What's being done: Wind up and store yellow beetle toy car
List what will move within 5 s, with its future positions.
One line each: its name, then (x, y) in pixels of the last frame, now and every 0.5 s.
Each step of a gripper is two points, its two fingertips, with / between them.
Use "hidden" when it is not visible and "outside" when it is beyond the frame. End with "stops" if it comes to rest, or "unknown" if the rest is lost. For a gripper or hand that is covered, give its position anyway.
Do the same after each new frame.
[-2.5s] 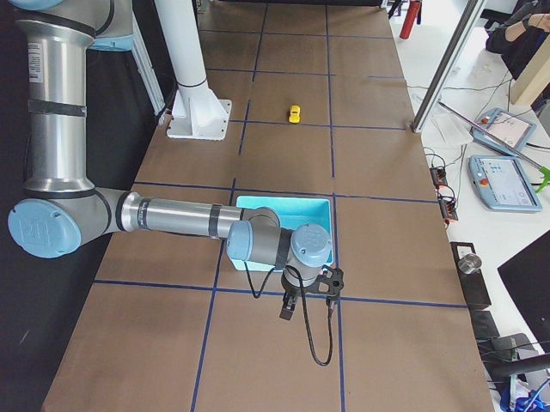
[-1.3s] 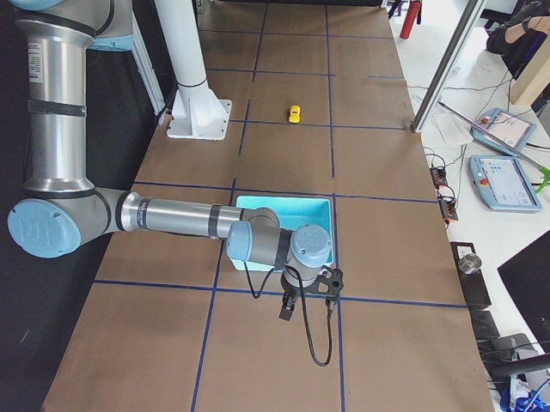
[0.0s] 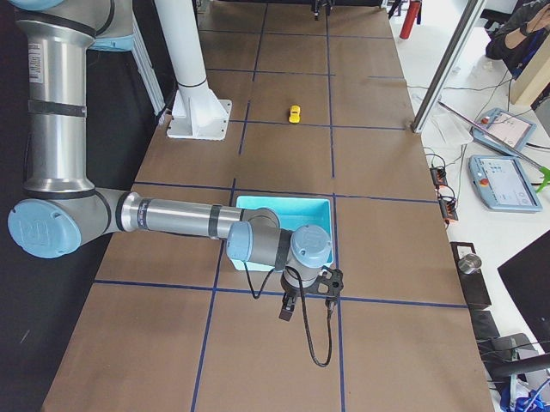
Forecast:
robot's left gripper: (326, 24)/(313, 28) (318, 51)/(302, 53) (304, 76)/(286, 77) (300, 90)/(282, 90) (306, 103)/(287, 103) (306, 113)/(288, 113) (302, 115)/(283, 113) (302, 113)/(285, 112) (299, 114)/(285, 114) stops

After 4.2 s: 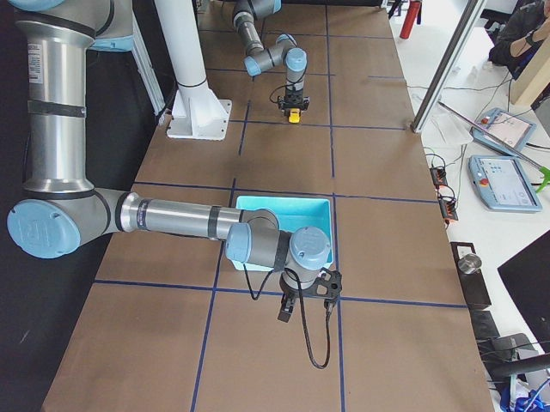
yellow beetle toy car: (294, 114) (294, 115) (295, 116) (294, 117) (293, 118) (293, 117) (294, 115) (294, 113) (293, 112) (292, 112) (291, 135)
robot's left gripper: (298, 115)/(284, 114) (296, 116)/(287, 116) (298, 118)/(289, 117) (297, 122)/(288, 121) (296, 122)/(287, 122) (297, 121)/(288, 121) (296, 120)/(288, 119) (296, 115)/(288, 114) (295, 110)/(287, 110) (297, 104)/(286, 103) (300, 90)/(283, 90)

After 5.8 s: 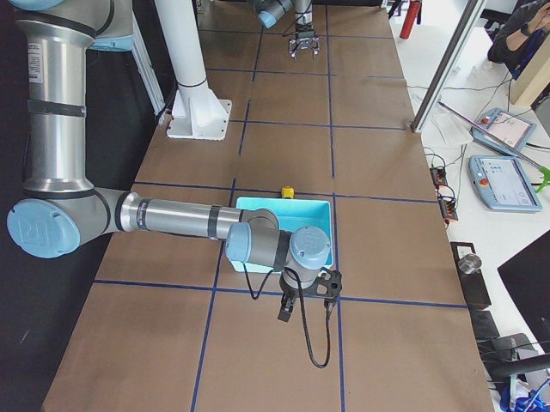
robot's left gripper: (316, 52)/(299, 54) (327, 8)/(314, 16) outside outside outside stops
robot's right gripper: (292, 283)/(284, 313) (294, 282)/(285, 312) (296, 280)/(288, 310) (301, 271)/(294, 301) (311, 229)/(310, 259) (314, 183)/(321, 209) (311, 150)/(325, 172) (293, 157)/(309, 178) (283, 157)/(300, 175) (275, 162)/(297, 172) (269, 179)/(292, 182)

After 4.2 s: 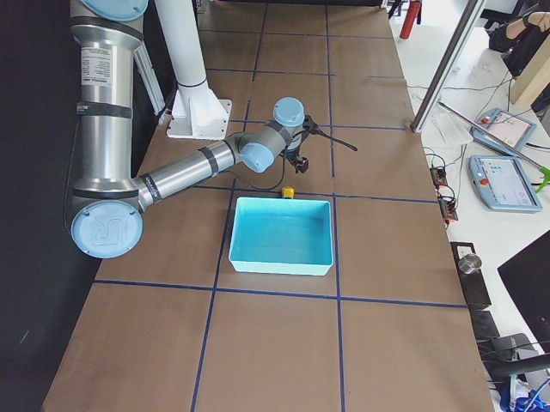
robot's right gripper: (279, 157)/(298, 172) (274, 168)/(297, 175) (266, 181)/(289, 184) (268, 181)/(291, 182) (274, 186)/(297, 186) (277, 189)/(300, 189) (274, 193)/(297, 194) (274, 197)/(296, 198) (280, 200)/(292, 200) (284, 194)/(296, 194) (283, 183)/(296, 183)

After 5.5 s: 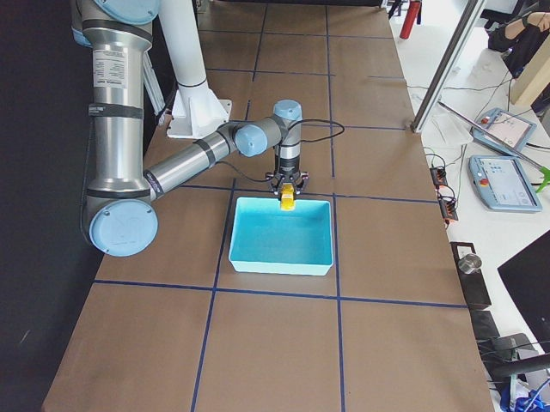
yellow beetle toy car: (287, 197) (282, 221) (279, 239) (277, 243) (276, 246) (276, 246) (276, 246) (276, 246) hidden hidden hidden
robot's right gripper: (279, 203)/(292, 203) (273, 229)/(287, 229) (272, 241)/(286, 242) (270, 241)/(286, 242) (265, 231)/(290, 234) (287, 223)/(312, 229) (306, 237)/(331, 252) (300, 277)/(323, 302) (282, 287)/(289, 321) (291, 275)/(288, 308) (292, 269)/(291, 302)

